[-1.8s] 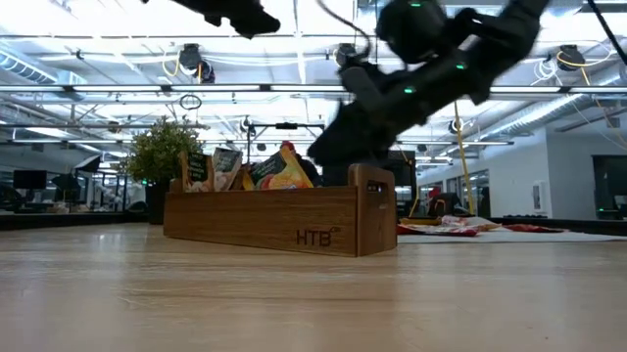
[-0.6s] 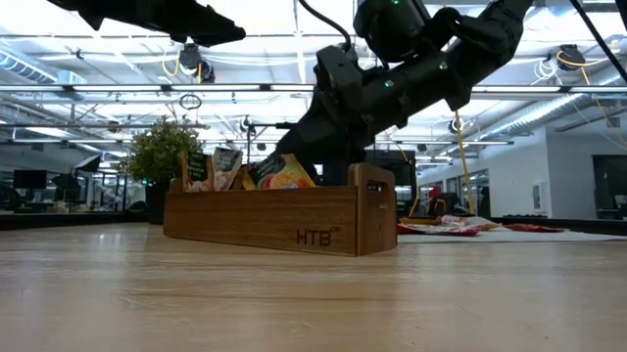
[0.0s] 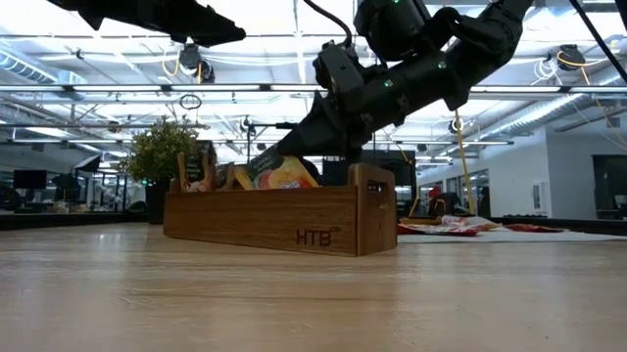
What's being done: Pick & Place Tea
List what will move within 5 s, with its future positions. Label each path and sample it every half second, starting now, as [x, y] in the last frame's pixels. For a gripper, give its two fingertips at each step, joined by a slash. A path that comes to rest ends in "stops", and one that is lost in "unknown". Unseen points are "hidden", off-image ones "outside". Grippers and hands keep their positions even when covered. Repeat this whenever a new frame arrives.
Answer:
yellow tea packet: [278, 178] [281, 155] [275, 174] hidden hidden [293, 184] stops
yellow tea packet: [477, 225] [477, 225] [477, 225] [477, 225] [477, 225] [477, 225] [477, 225] [477, 225] [477, 225] [477, 225] [452, 199]
robot's right gripper: [278, 151]/[278, 151] [286, 124]/[286, 124] [299, 164]/[299, 164] [289, 158]/[289, 158] [300, 147]/[320, 140] [315, 86]/[335, 79] [383, 68]/[394, 67] [474, 182]/[484, 181] [476, 222]/[491, 217] [488, 237]/[496, 233] [485, 227]/[485, 227]

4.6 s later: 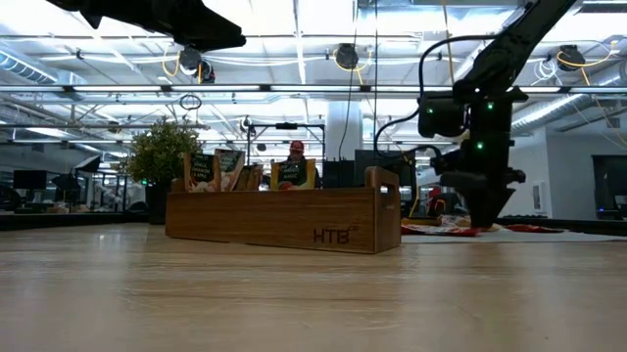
yellow tea packet: [477, 225] [446, 193] [378, 133] [344, 104] [351, 100] [356, 89] [359, 83] [357, 85] [354, 86] [351, 88] [342, 86]
robot's left gripper: [248, 41]/[244, 33] [248, 41]/[244, 33] [252, 23]/[248, 14] [252, 17]/[251, 1] [256, 61]/[268, 51] [314, 68]/[324, 49] [357, 60]/[369, 43] [353, 75]/[365, 63] [343, 80]/[355, 68] [342, 82]/[353, 71] [344, 78]/[344, 78]
robot's right gripper: [489, 236]/[495, 234] [470, 213]/[470, 213] [383, 141]/[383, 141] [344, 128]/[344, 128] [348, 123]/[348, 123] [363, 108]/[363, 108] [362, 106]/[362, 106] [367, 115]/[367, 115] [357, 110]/[357, 110] [355, 111]/[355, 111] [355, 116]/[355, 115]

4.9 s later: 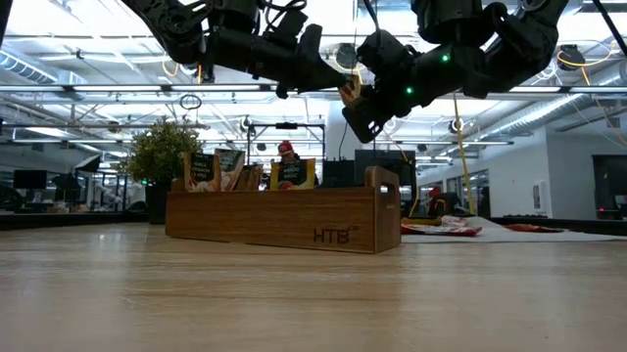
yellow tea packet: [350, 90] [313, 70] [303, 100] [293, 129] [283, 158] [282, 171] [289, 187] [292, 196] stops
robot's left gripper: [346, 79]/[347, 79] [306, 57]/[306, 57] [238, 69]/[238, 69] [259, 119]/[259, 119] [273, 144]/[272, 144] [275, 153]/[274, 154] [282, 148]/[274, 151] [295, 120]/[281, 125] [280, 80]/[268, 77] [280, 56]/[276, 56] [276, 74]/[273, 74]
robot's right gripper: [355, 113]/[355, 113] [353, 123]/[355, 122] [353, 119]/[355, 119] [353, 119]/[354, 118] [353, 119]/[354, 118] [353, 119]/[354, 118] [353, 119]/[354, 119] [353, 119]/[354, 119] [335, 118]/[336, 117] [275, 145]/[275, 145] [261, 200]/[261, 200]

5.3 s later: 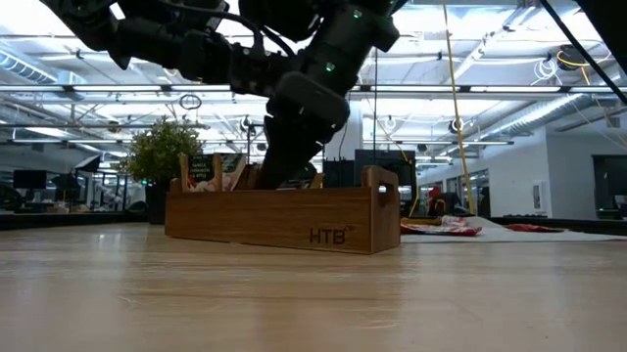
wooden tea organizer box: [283, 214] [286, 214] [303, 214] [309, 214] stops
yellow tea packet: [295, 194] [298, 194] [312, 194] [317, 193] stops
yellow tea packet: [291, 197] hidden hidden hidden [306, 198] stops
robot's right gripper: [261, 199]/[261, 199] [276, 234]/[276, 234] [290, 209]/[290, 209] [288, 199]/[288, 199] [307, 126]/[307, 126] [409, 143]/[409, 142] [422, 197]/[426, 195] [441, 210]/[439, 201] [437, 216]/[435, 207] [437, 226]/[436, 217] [430, 217]/[430, 217]

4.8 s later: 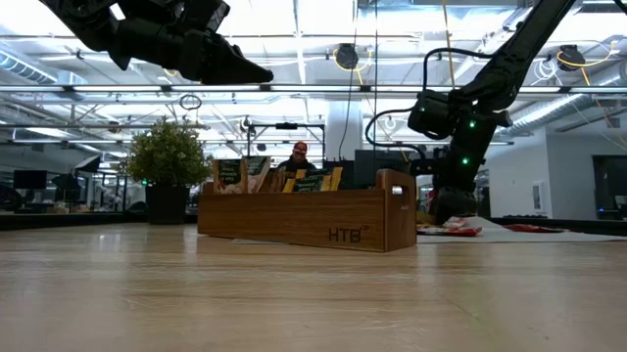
yellow tea packet: [418, 216] hidden hidden [340, 124] [300, 103] [292, 98] [289, 91] [286, 90] [277, 90] [258, 90] [250, 89]
robot's left gripper: [276, 76]/[273, 76] [276, 76]/[273, 76] [277, 67]/[274, 65] [281, 45]/[279, 36] [273, 85]/[275, 71] [288, 117]/[289, 87] [297, 101]/[297, 79] [303, 103]/[303, 95] [297, 46]/[297, 45] [277, 55]/[277, 55] [240, 52]/[240, 52]
robot's right gripper: [438, 222]/[438, 220] [412, 193]/[412, 193] [394, 128]/[394, 128] [370, 130]/[370, 130] [329, 106]/[329, 106] [322, 100]/[322, 100] [318, 98]/[318, 98] [318, 99]/[318, 99] [319, 101]/[319, 101] [356, 102]/[356, 102] [369, 88]/[369, 88]

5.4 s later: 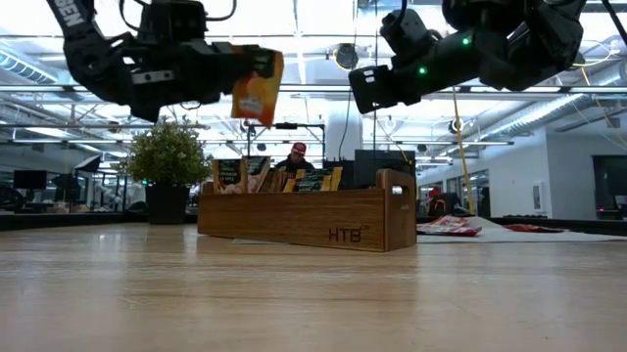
yellow tea packet: [257, 86] [277, 104] [281, 108] [281, 108] [282, 103] [291, 111] [295, 148] [295, 177] [296, 190] [299, 195] [303, 198]
robot's left gripper: [254, 57]/[253, 57] [283, 87]/[283, 87] [283, 85]/[283, 85] [283, 86]/[283, 86] [292, 87]/[290, 86] [286, 69]/[282, 67] stops
robot's right gripper: [365, 97]/[365, 97] [320, 92]/[327, 95] [303, 83]/[310, 94] [291, 90]/[296, 99] [288, 111]/[288, 111] [309, 84]/[309, 84] [298, 136]/[298, 136] [306, 179]/[306, 179] [312, 187]/[312, 187] [313, 188]/[318, 188] [309, 176]/[324, 175]

